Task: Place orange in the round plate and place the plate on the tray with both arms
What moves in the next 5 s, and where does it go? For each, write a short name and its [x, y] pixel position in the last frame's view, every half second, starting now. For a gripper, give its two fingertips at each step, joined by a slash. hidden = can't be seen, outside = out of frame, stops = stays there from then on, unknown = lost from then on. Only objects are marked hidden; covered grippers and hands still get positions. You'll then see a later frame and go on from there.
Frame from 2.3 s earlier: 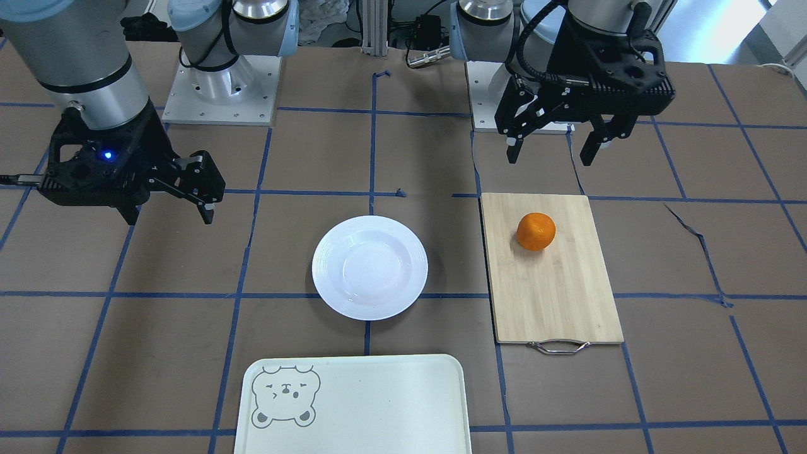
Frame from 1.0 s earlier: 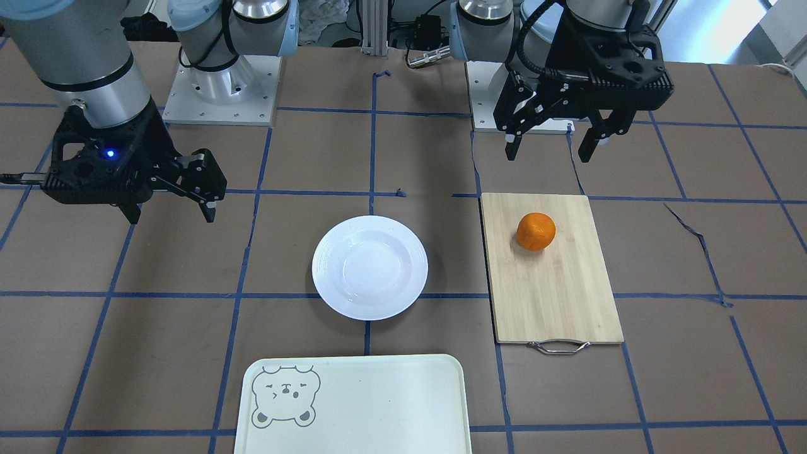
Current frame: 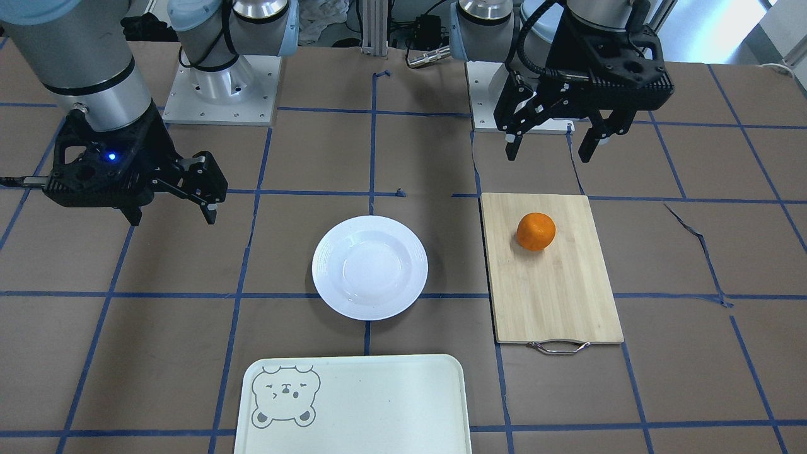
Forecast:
orange: [536, 231] [536, 231] [536, 231] [536, 231] [536, 231] [536, 231] [513, 239] [469, 255] [425, 270] [399, 278] [384, 280]
robot's left gripper: [580, 156]/[514, 156] [576, 170]/[512, 171] [563, 193]/[511, 197] [563, 199]/[519, 203] [557, 212]/[515, 213] [557, 223]/[516, 224] [552, 226]/[520, 227] [511, 238]/[478, 244] [437, 258]/[404, 270] [403, 255]/[371, 265] [400, 254]/[361, 265]
robot's right gripper: [211, 220]/[142, 221] [210, 220]/[142, 221] [212, 221]/[145, 222] [218, 223]/[152, 224] [217, 224]/[152, 225] [216, 223]/[151, 224] [215, 223]/[149, 224] [215, 224]/[149, 224] [217, 227]/[152, 227] [230, 229]/[170, 230] [251, 235]/[196, 238]

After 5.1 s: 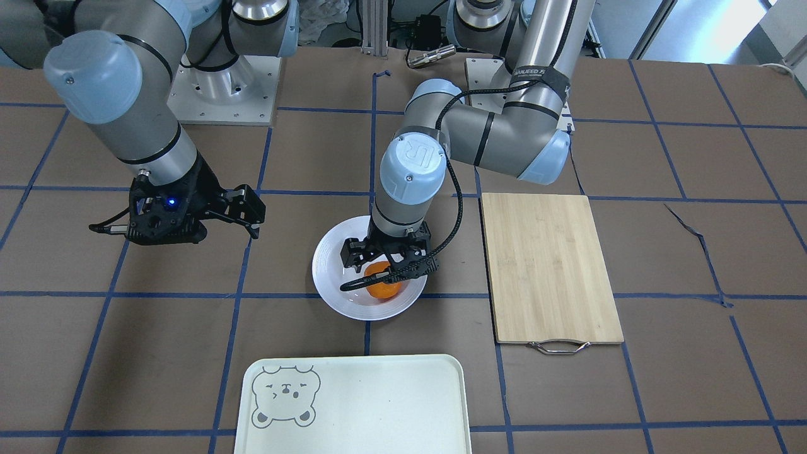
orange: [382, 280] [381, 277] [380, 274] [380, 271] [381, 271] [384, 269] [388, 268] [392, 263] [395, 272] [392, 357] [386, 415]
white round plate: [369, 267] [369, 267] [369, 267] [369, 267] [370, 267] [372, 267] [374, 266] [377, 270] [379, 295] [375, 372] [368, 419]
robot's left gripper: [403, 255]/[362, 266] [464, 258]/[412, 264] [526, 220]/[466, 219] [546, 183]/[484, 181] [558, 154]/[497, 155] [559, 146]/[498, 147] [558, 152]/[498, 153] [559, 151]/[499, 152] stops
robot's right gripper: [254, 235]/[199, 239] [271, 240]/[221, 246] [301, 248]/[258, 254] [328, 252]/[291, 259] [348, 249]/[312, 258] [351, 258]/[317, 267] [346, 264]/[332, 268] [343, 270]/[340, 270] [343, 286]/[339, 287] [338, 368]/[335, 368] [326, 433]/[322, 432]

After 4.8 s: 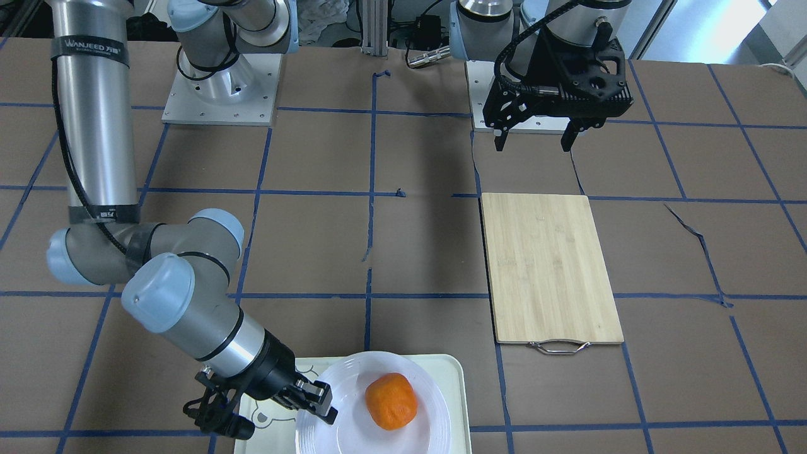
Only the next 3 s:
orange: [391, 401] [381, 430] [372, 448] [366, 437] [362, 431] stops
white round plate: [373, 412] [362, 425] [352, 435] [348, 436] stops
robot's right gripper: [333, 413]/[329, 412] [314, 439]/[310, 438] [301, 451]/[279, 442] [248, 446]/[197, 441] [200, 381]/[136, 382] [187, 285]/[114, 286] [206, 206]/[137, 207]

